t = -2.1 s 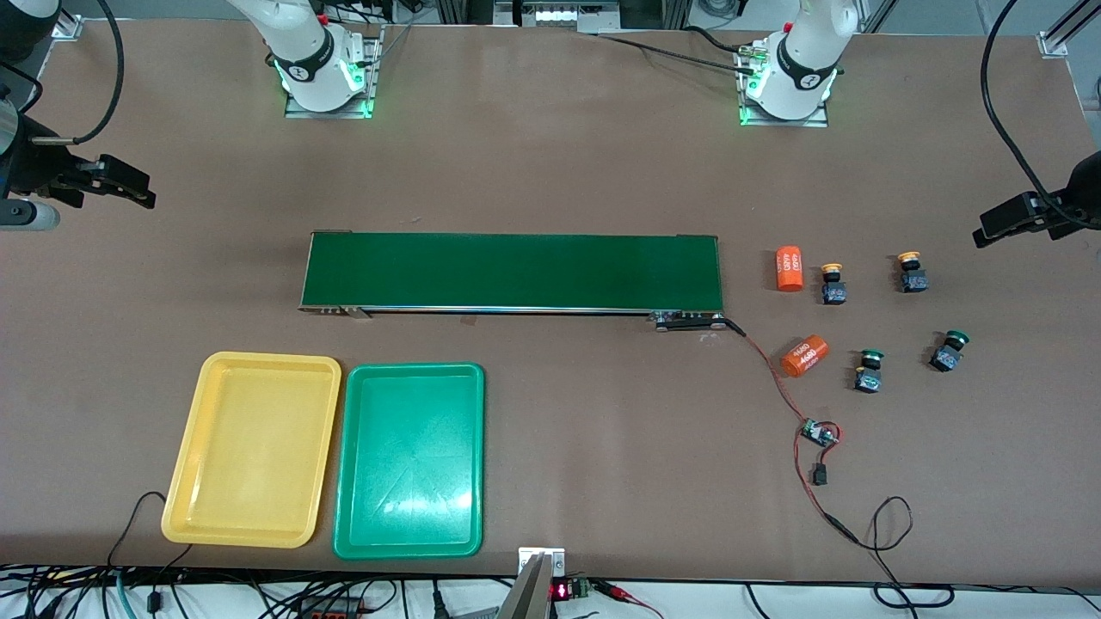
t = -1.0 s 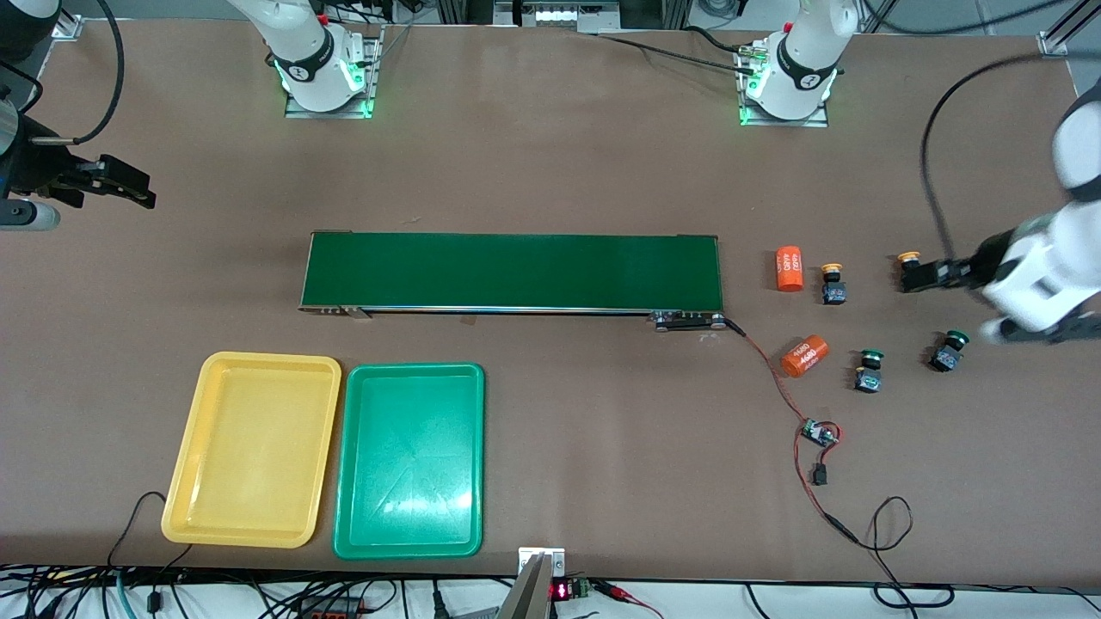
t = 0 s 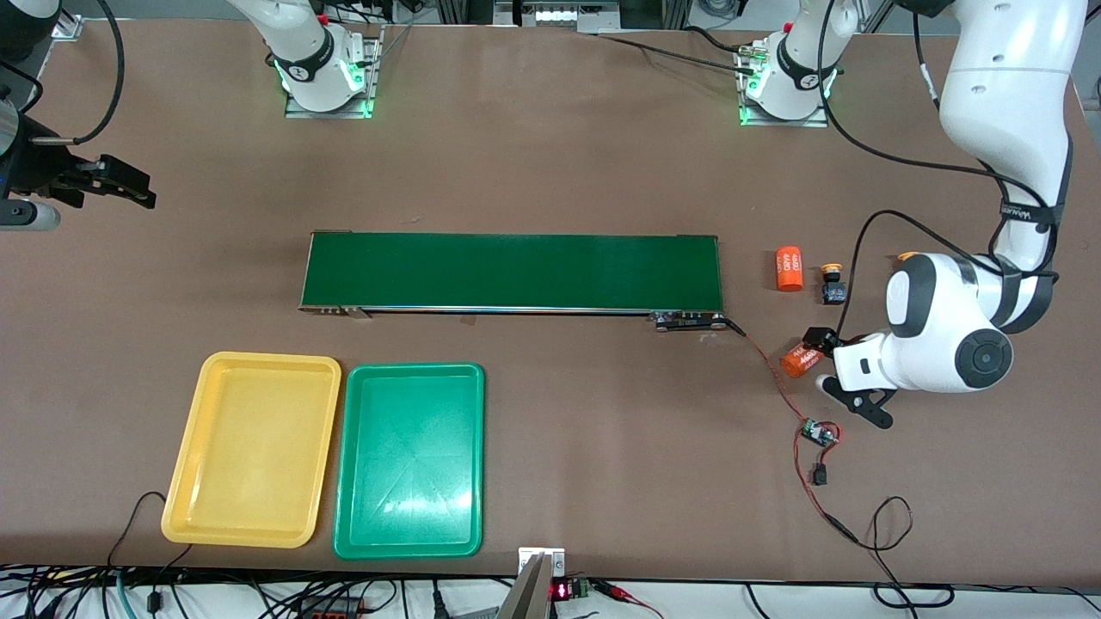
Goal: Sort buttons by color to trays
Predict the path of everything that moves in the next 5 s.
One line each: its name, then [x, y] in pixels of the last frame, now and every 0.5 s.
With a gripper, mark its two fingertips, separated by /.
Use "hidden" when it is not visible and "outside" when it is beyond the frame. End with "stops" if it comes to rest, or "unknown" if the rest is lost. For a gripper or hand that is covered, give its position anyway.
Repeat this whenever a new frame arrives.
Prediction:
orange cylinder: [803, 356] [803, 356] [803, 358] [807, 360] [780, 332] [740, 302] [699, 275] [689, 270] [681, 268] [671, 270] [661, 270]
robot's left gripper: [807, 345]/[846, 371] [796, 339]/[828, 368] [790, 341]/[821, 369] [796, 348]/[812, 365] [783, 318]/[792, 341] [722, 273]/[722, 299] [702, 259]/[700, 284] [701, 257]/[698, 281] [688, 254]/[685, 290] [751, 276]/[756, 324] [826, 294]/[845, 340]
robot's right gripper: [84, 202]/[150, 203] [84, 202]/[150, 203] [84, 202]/[150, 203] [84, 202]/[150, 203] [84, 202]/[150, 203] [84, 202]/[150, 203] [82, 202]/[148, 203] [77, 207]/[143, 209] [70, 213]/[136, 215] [63, 212]/[129, 215] [58, 212]/[125, 215]

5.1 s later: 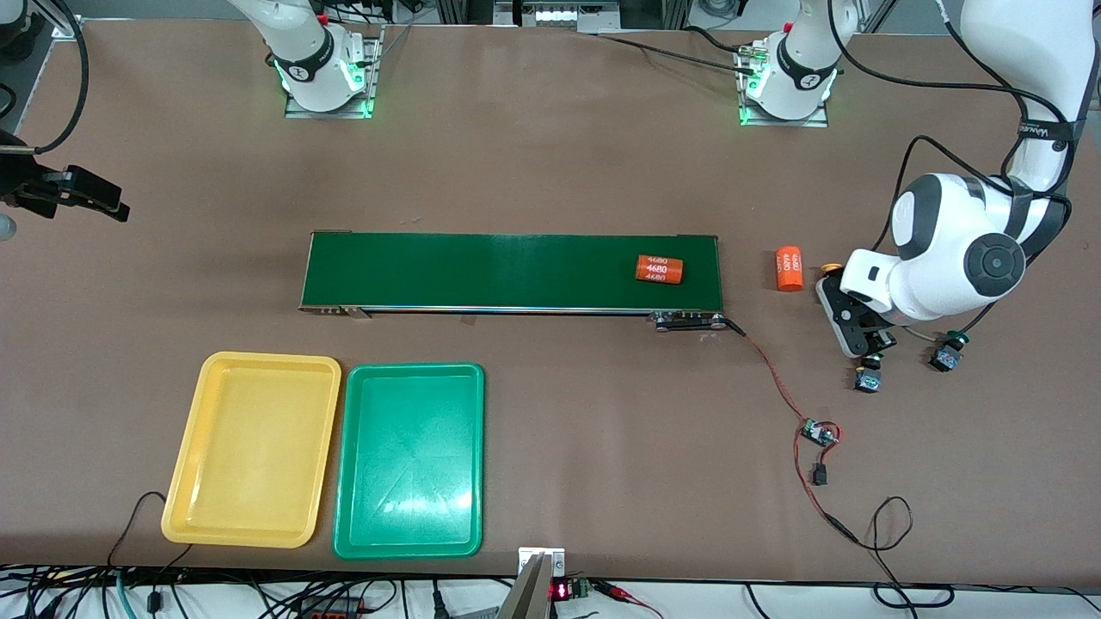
orange cylinder: [659, 270] [648, 269] [638, 268] [628, 268] [618, 268] [606, 268] [596, 268] [587, 268] [577, 268] [566, 268] [555, 267]
green push button: [869, 371] [869, 371] [867, 371] [862, 369] [846, 363] [806, 346] hidden hidden hidden hidden [655, 263]
robot's left gripper: [826, 295]/[847, 340] [853, 312]/[892, 345] [866, 349]/[908, 375] [840, 357]/[877, 378] [847, 367]/[865, 378] [806, 347]/[826, 357] [710, 294]/[732, 300] [682, 279]/[703, 285] [659, 259]/[680, 266] [670, 269]/[714, 279] [801, 316]/[848, 312]
robot's right gripper: [56, 212]/[123, 215] [53, 212]/[121, 215] [53, 212]/[121, 215] [53, 212]/[121, 216] [53, 212]/[121, 216] [60, 215]/[127, 218] [72, 232]/[137, 234] [69, 231]/[135, 233] [71, 230]/[136, 232] [81, 223]/[145, 224] [75, 222]/[140, 215]

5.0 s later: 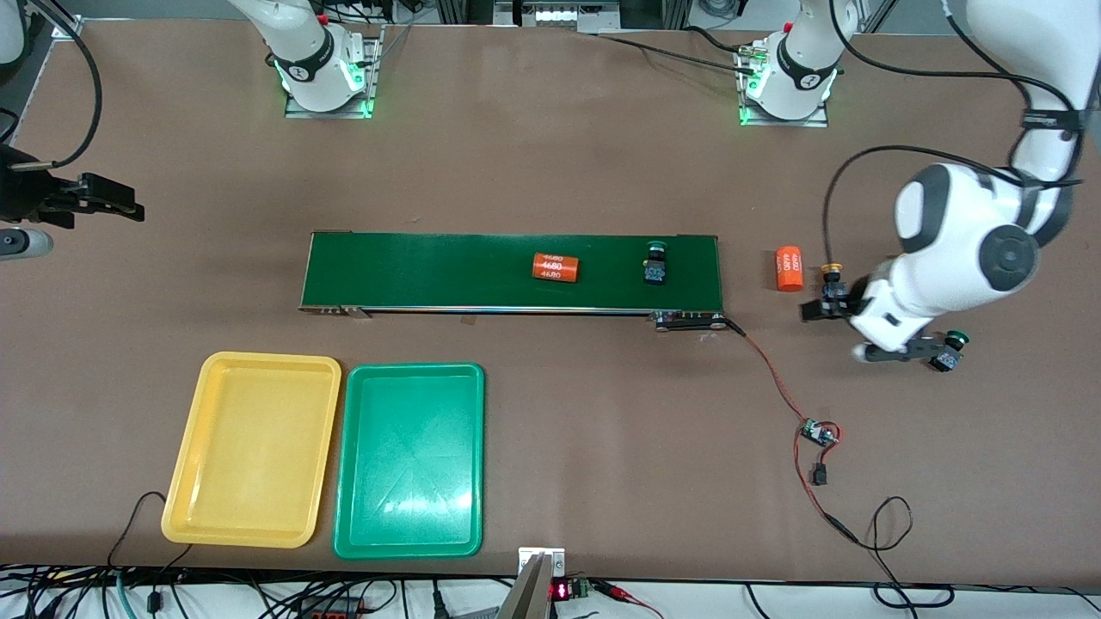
orange cylinder: [554, 267] [544, 267] [533, 267] [523, 267] [512, 267] [502, 267] [491, 267] [479, 267] [468, 267] [458, 266] [451, 265]
green push button: [655, 263] [644, 263] [634, 263] [623, 263] [612, 263] [602, 263] [591, 263] [579, 263] [568, 263] [558, 263] [548, 263]
green push button: [948, 351] hidden [948, 351] [948, 351] [946, 352] [945, 354] [938, 353] [865, 327] [780, 298] [693, 275] [660, 270]
robot's left gripper: [807, 317]/[854, 313] [890, 328]/[939, 323] [931, 333]/[978, 345] [934, 345]/[977, 365] [934, 352]/[975, 374] [937, 360]/[962, 374] [924, 360]/[941, 372] [871, 324]/[889, 336] [764, 308]/[783, 318] [674, 285]/[693, 293] [654, 282]/[673, 289]
robot's right gripper: [74, 222]/[139, 215] [71, 222]/[135, 214] [67, 221]/[133, 214] [66, 221]/[133, 214] [68, 222]/[135, 214] [72, 223]/[139, 214] [79, 224]/[146, 215] [119, 233]/[182, 221] [235, 261]/[290, 256] [314, 287]/[368, 285] [331, 306]/[384, 304]

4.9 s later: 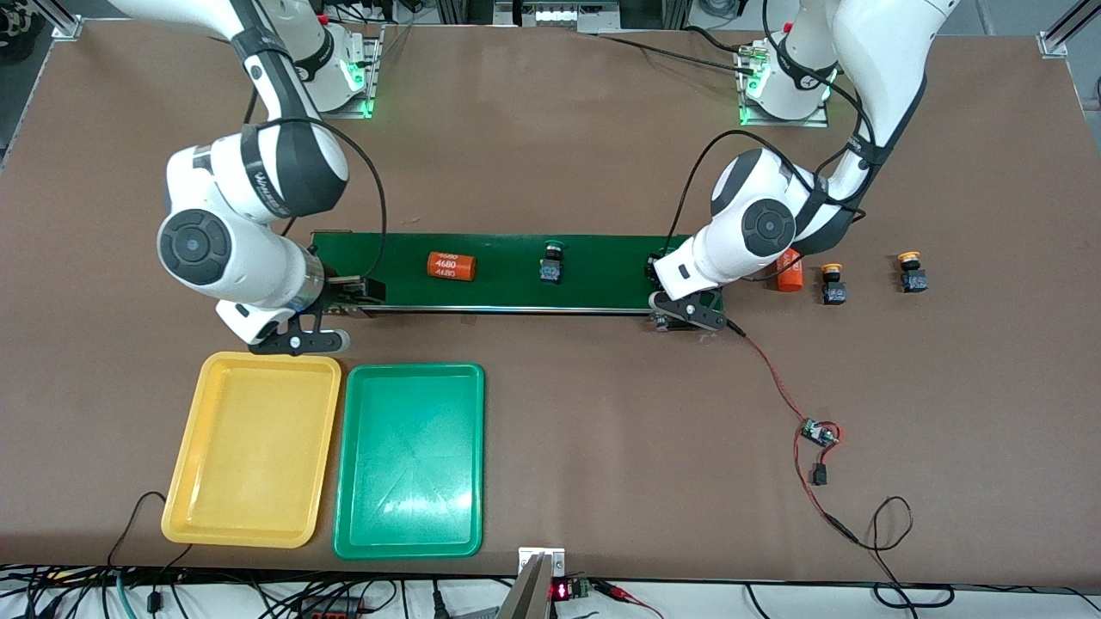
orange cylinder: [451, 265] hidden hidden hidden hidden hidden [389, 265] [378, 265] [366, 265] [357, 265] [346, 264]
orange cylinder: [790, 268] [790, 268] [790, 268] [790, 268] [790, 268] [790, 268] [788, 271] [765, 275] [721, 275] [690, 274] [678, 272]
green push button: [550, 263] [540, 263] [530, 263] [519, 263] [509, 263] [498, 263] [488, 263] [476, 263] [466, 263] [456, 263] [445, 263]
green push button: [661, 270] [656, 271] [652, 271] [646, 272] [635, 272] [624, 272] [614, 272] [604, 272] [593, 272] [583, 272] [572, 272]
robot's left gripper: [653, 282]/[672, 288] [653, 281]/[680, 291] [702, 296]/[748, 305] [795, 299]/[838, 305] [779, 269]/[819, 276] [770, 263]/[808, 272] [771, 262]/[793, 269] [779, 267]/[798, 280] [727, 262]/[739, 285] [701, 260]/[704, 284] [689, 259]/[688, 282]
robot's right gripper: [321, 301]/[374, 299] [394, 310]/[444, 313] [414, 299]/[462, 306] [422, 282]/[472, 290] [446, 273]/[492, 283] [417, 291]/[465, 299] [330, 288]/[382, 291] [307, 235]/[357, 239] [331, 229]/[381, 236] [342, 237]/[389, 248] [367, 251]/[411, 262]

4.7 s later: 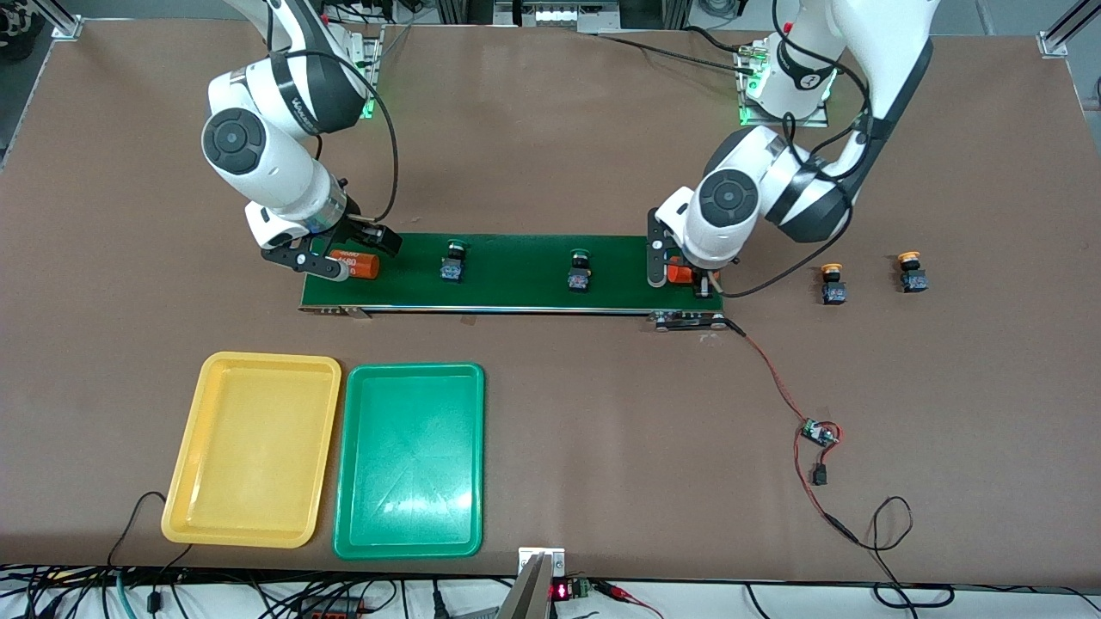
orange cylinder: [354, 265] [342, 264] [329, 263] [318, 263] [307, 262] hidden hidden [263, 260] stops
orange cylinder: [681, 273] [676, 271] [669, 270] [659, 270] [648, 270] [637, 270] [625, 270] [615, 270] [604, 270] [595, 270] [585, 269]
green push button: [452, 263] [442, 263] [432, 263] [423, 265] [415, 268] [380, 295] [349, 351] [363, 399] [375, 422] stops
green push button: [580, 272] [568, 272] [557, 272] [547, 271] [536, 270] [525, 270] [513, 270] [503, 270] [492, 270] [483, 270] [473, 270]
yellow push button: [833, 284] [833, 284] [833, 284] [833, 284] [833, 284] [833, 284] [833, 284] [834, 285] [768, 272] [712, 255] [684, 259]
robot's left gripper: [695, 260]/[696, 284] [687, 255]/[686, 283] [720, 259]/[725, 306] [829, 292]/[859, 333] [825, 291]/[869, 306] [822, 292]/[865, 297] [818, 285]/[850, 287] [823, 286]/[842, 288] [769, 276]/[789, 278] [706, 259]/[726, 261] [676, 266]/[695, 269]
robot's right gripper: [345, 240]/[391, 253] [380, 255]/[425, 265] [398, 267]/[441, 273] [405, 270]/[441, 273] [408, 276]/[427, 278] [364, 310]/[386, 310] [334, 363]/[356, 363] [349, 416]/[369, 415] [363, 439]/[385, 438] [345, 421]/[389, 419] [342, 387]/[389, 388]

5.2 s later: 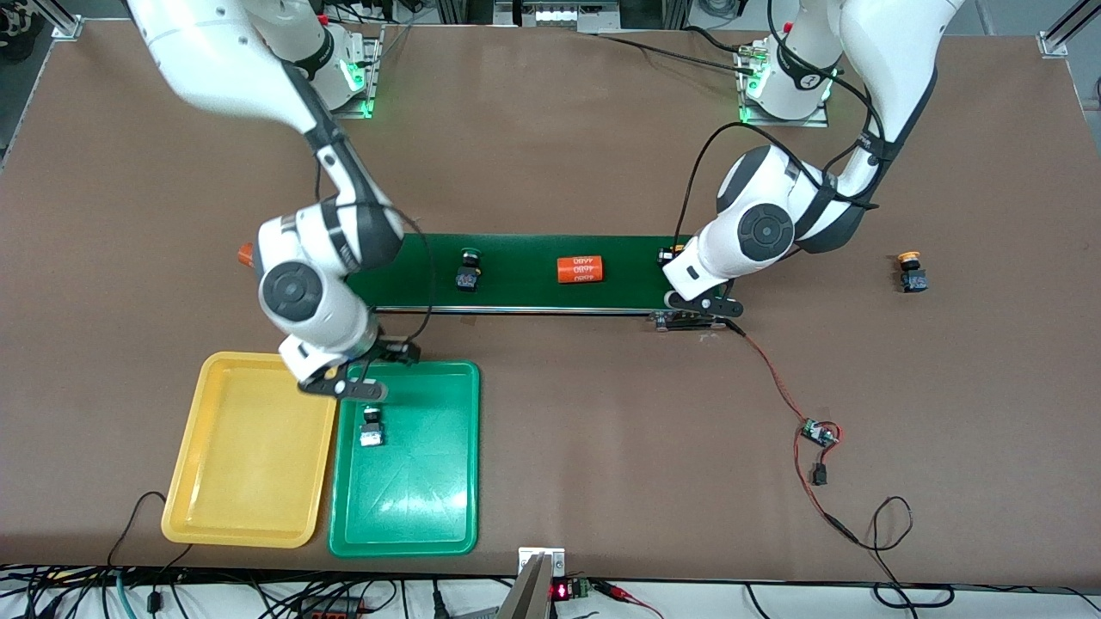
orange cylinder: [580, 268] [570, 268] [560, 268] [551, 268] [540, 268] [531, 268] [520, 268] [509, 268] [498, 268] [489, 268] [479, 268]
green push button: [468, 270] [459, 269] [449, 268] [440, 268] [433, 270] [419, 312] [405, 381] [408, 410] [409, 417] stops
yellow push button: [673, 263] [667, 265] [662, 268] [653, 268] [643, 268] [633, 268] [623, 268] [612, 268] [601, 268] [592, 268] [582, 267]
yellow push button: [912, 272] hidden hidden [912, 272] [912, 272] [911, 272] [910, 272] [909, 287] [819, 290] [755, 283] [712, 276]
robot's left gripper: [669, 267]/[689, 270] [677, 280]/[721, 285] [791, 297]/[837, 295] [883, 293]/[926, 289] [901, 290]/[944, 286] [892, 278]/[932, 275] [886, 268]/[915, 267] [900, 276]/[915, 277] [820, 291]/[837, 295] [718, 273]/[736, 276] [685, 271]/[702, 274]
robot's right gripper: [359, 357]/[406, 361] [389, 298]/[434, 304] [414, 280]/[457, 282] [423, 280]/[450, 281] [424, 283]/[443, 284] [396, 330]/[418, 330] [386, 399]/[407, 399] [394, 429]/[415, 429] [389, 429]/[415, 428] [352, 419]/[401, 420] [225, 317]/[288, 320]

